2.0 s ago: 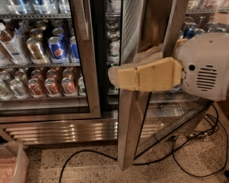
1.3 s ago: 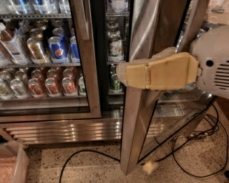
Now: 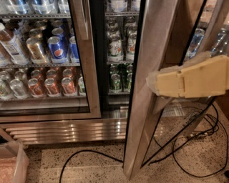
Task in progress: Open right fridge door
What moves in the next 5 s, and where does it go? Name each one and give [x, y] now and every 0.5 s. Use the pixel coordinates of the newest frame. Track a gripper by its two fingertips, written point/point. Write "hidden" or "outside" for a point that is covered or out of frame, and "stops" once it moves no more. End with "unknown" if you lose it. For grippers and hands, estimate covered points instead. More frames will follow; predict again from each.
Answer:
beige two-finger gripper: [148, 81]/[172, 72] [149, 77]/[172, 67] [150, 73]/[172, 62] [160, 68]/[183, 58] [165, 66]/[188, 56] [165, 66]/[188, 56] [165, 66]/[188, 56] [165, 66]/[188, 56] [164, 63]/[185, 54] [165, 58]/[182, 50] [169, 55]/[183, 49]

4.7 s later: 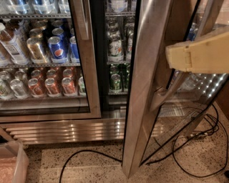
beige two-finger gripper: [167, 56]/[182, 49] [169, 55]/[184, 49] [170, 56]/[185, 50] [170, 56]/[185, 50] [170, 56]/[185, 50] [170, 56]/[185, 50] [170, 56]/[185, 50] [170, 56]/[185, 50] [170, 56]/[185, 50] [170, 58]/[186, 51] [169, 59]/[187, 52]

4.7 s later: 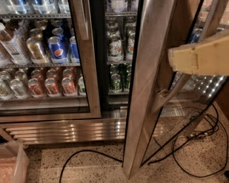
beige two-finger gripper: [170, 59]/[187, 52] [169, 59]/[187, 52] [169, 59]/[186, 52] [167, 62]/[187, 53] [165, 64]/[187, 54] [165, 65]/[188, 55] [166, 65]/[188, 55] [166, 65]/[188, 55] [166, 65]/[188, 55] [166, 65]/[188, 55] [160, 61]/[183, 51]

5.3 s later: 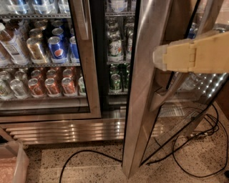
steel-framed glass fridge door: [174, 75] [178, 78] [180, 79] [188, 88] [197, 96] [205, 138] [210, 139] [214, 137] stops
beige two-finger gripper: [155, 58]/[177, 47] [168, 45]/[193, 37] outside outside outside outside outside outside outside outside outside

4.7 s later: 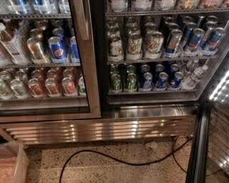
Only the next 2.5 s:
steel-framed glass fridge door: [213, 137] [214, 137] [214, 137] [216, 134] [219, 129] [219, 107]

